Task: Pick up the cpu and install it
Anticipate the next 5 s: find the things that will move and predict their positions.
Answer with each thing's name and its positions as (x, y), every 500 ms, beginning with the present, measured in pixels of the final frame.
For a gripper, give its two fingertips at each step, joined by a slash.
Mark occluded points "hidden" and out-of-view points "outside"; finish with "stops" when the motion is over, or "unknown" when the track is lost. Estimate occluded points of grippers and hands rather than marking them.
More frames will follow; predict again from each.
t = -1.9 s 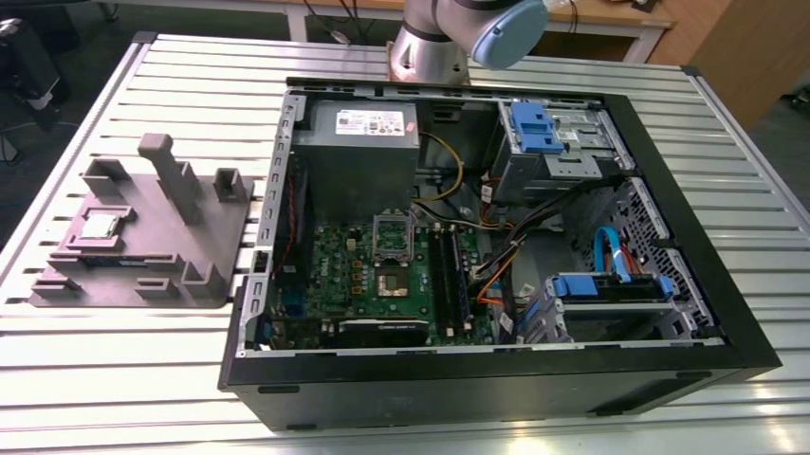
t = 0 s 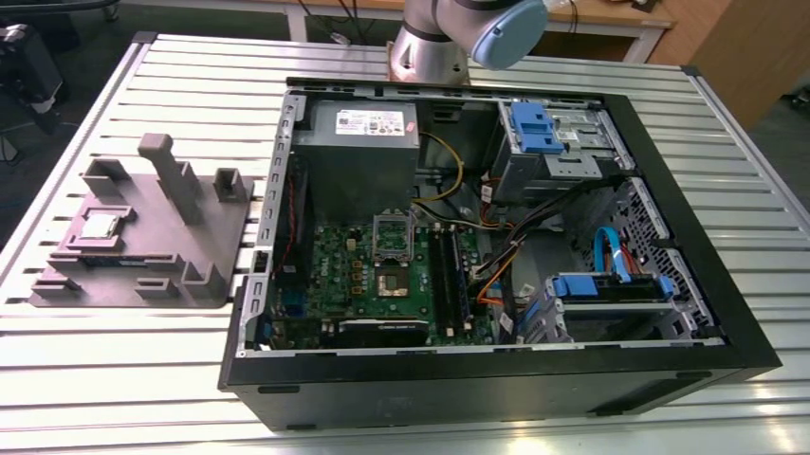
gripper: (56, 135)/outside (58, 138)/outside (59, 139)/outside (60, 139)/outside (60, 140)/outside (65, 146)/(3, 146) (69, 151)/(7, 150) (68, 156)/(6, 156) (71, 156)/(10, 155) stops

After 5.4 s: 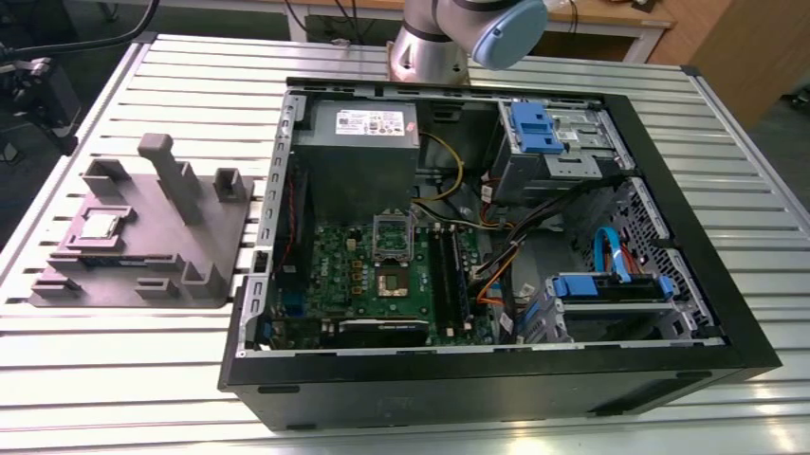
gripper: (74, 156)/(13, 156) (76, 159)/(16, 159) (77, 160)/(17, 160) (78, 163)/(19, 163) (79, 165)/(20, 165) (80, 166)/(21, 166) (81, 167)/(22, 166) (82, 169)/(24, 168) stops

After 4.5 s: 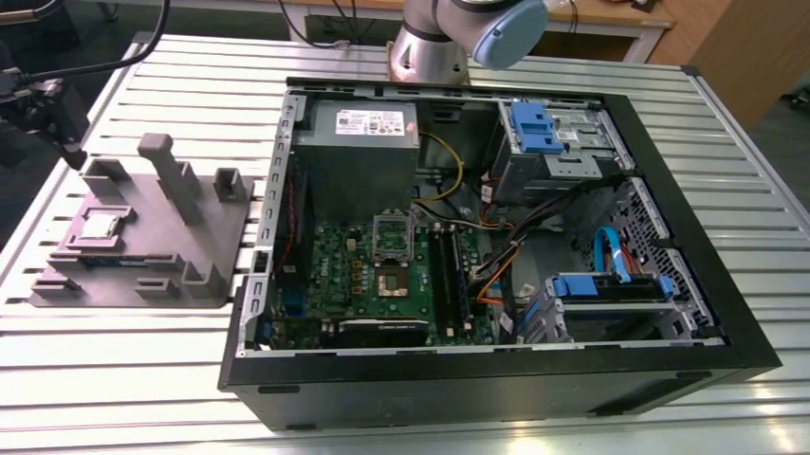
gripper: (83, 170)/(25, 170) (84, 172)/(26, 172) (85, 174)/(27, 174) (86, 175)/(28, 175) (86, 176)/(29, 176) (87, 177)/(30, 177) (88, 179)/(31, 179) (89, 180)/(32, 180) (90, 180)/(32, 180) (91, 183)/(34, 182) (93, 187)/(36, 187)

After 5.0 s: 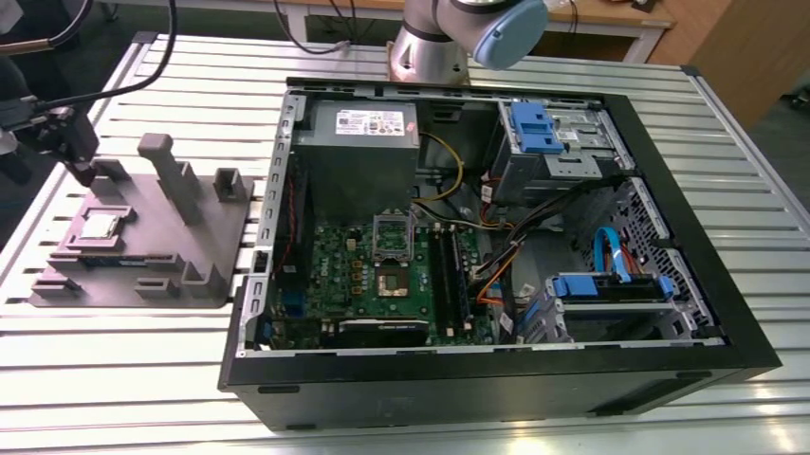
gripper: (93, 187)/(36, 187) (96, 192)/(40, 192) (101, 198)/(46, 198) (106, 202)/(52, 202) (110, 207)/(57, 208) (114, 212)/(61, 212) (117, 216)/(65, 216) (121, 221)/(70, 221) (125, 225)/(74, 225) stops

